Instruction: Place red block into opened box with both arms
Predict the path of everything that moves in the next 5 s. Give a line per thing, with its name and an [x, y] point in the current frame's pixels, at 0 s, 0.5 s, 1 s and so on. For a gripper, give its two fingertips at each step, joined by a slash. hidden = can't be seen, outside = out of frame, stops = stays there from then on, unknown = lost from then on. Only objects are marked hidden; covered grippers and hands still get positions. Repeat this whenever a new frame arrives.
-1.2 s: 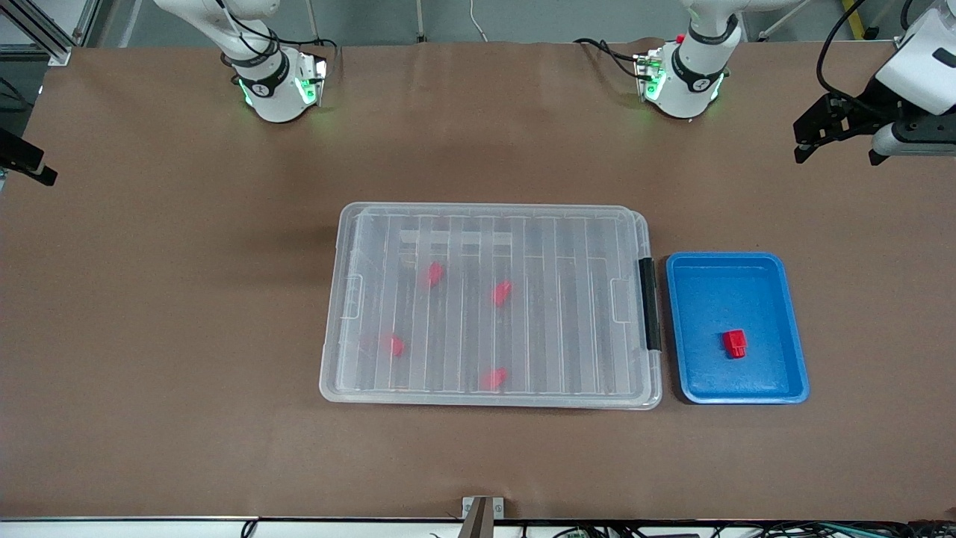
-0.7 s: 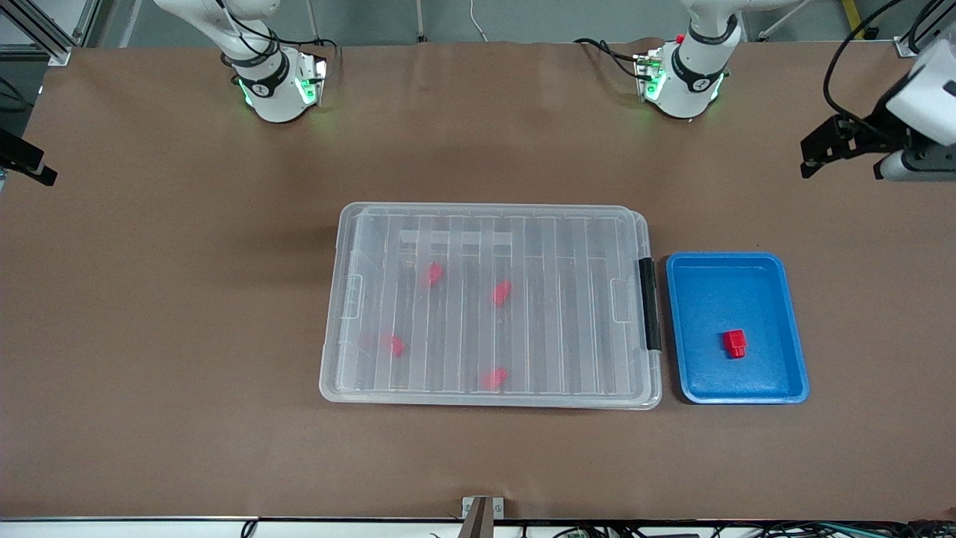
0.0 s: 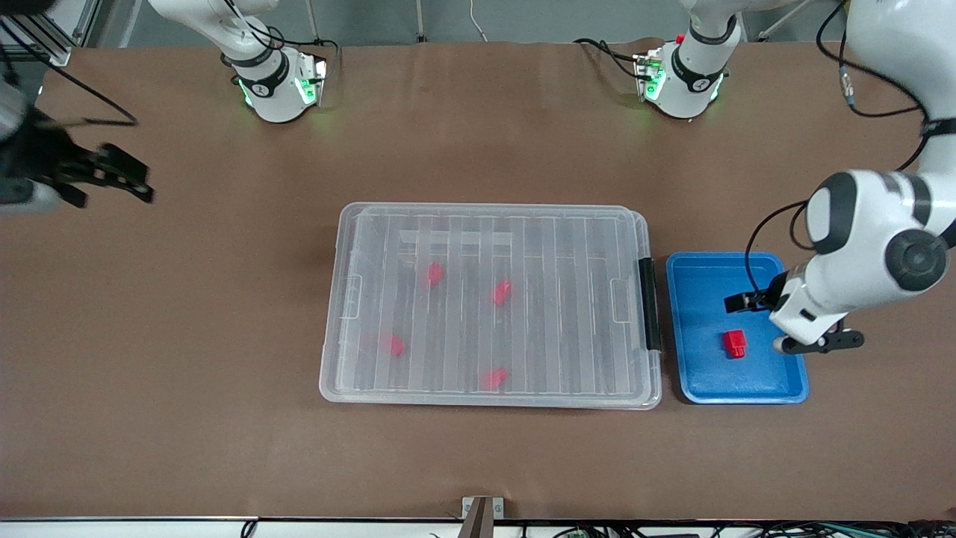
red block: [735, 344] [735, 344] [735, 344] [735, 344] [719, 330] [701, 314] [649, 304] [596, 297] [574, 299] hidden hidden
clear plastic box lid: [487, 305] [486, 305] [485, 305] [484, 305] [448, 304] [408, 303] [395, 303] stops
robot's left gripper: [732, 308]/[778, 302] [718, 336]/[758, 329] [725, 349]/[756, 344] [735, 353]/[749, 349] [744, 344]/[760, 340] [703, 324]/[720, 319] [651, 310]/[668, 305] [587, 306]/[603, 303] [565, 308]/[580, 306] [563, 304]/[580, 303] [562, 309]/[603, 307]
robot's right gripper: [85, 201]/[148, 197] [235, 276]/[287, 272] [285, 307]/[332, 302] [293, 307]/[339, 300] [263, 314]/[310, 309] [217, 314]/[265, 308] [192, 314]/[241, 308] [147, 301]/[204, 300] [44, 227]/[106, 234] [4, 193]/[66, 203] [13, 196]/[74, 204]

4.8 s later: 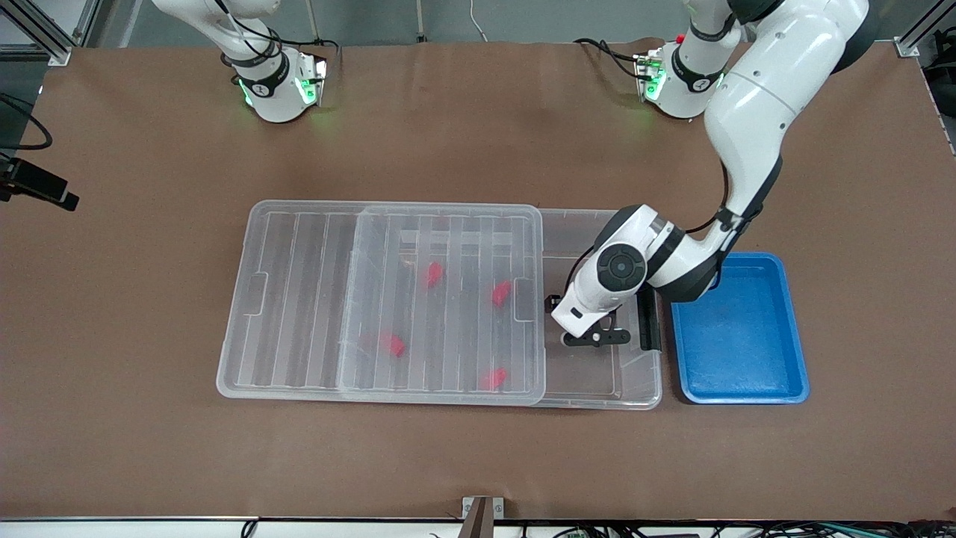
clear plastic box lid: [388, 302] [388, 302] [388, 302] [388, 302] [388, 302] [396, 302] [432, 302] [451, 302] [466, 302] stops
robot's left gripper: [557, 310]/[593, 308] [579, 303]/[626, 299] [683, 292]/[741, 283] [807, 251]/[879, 248] [827, 183]/[899, 182] [806, 163]/[874, 164] [799, 156]/[865, 157] stops
robot's right gripper: [13, 195]/[74, 204] [4, 197]/[67, 203] outside/[56, 202] [117, 257]/[139, 255] [199, 292]/[200, 292] [238, 289]/[238, 289] [279, 285]/[279, 285] [313, 286]/[313, 286] [314, 286]/[314, 286] [303, 287]/[307, 286] [124, 253]/[166, 251]

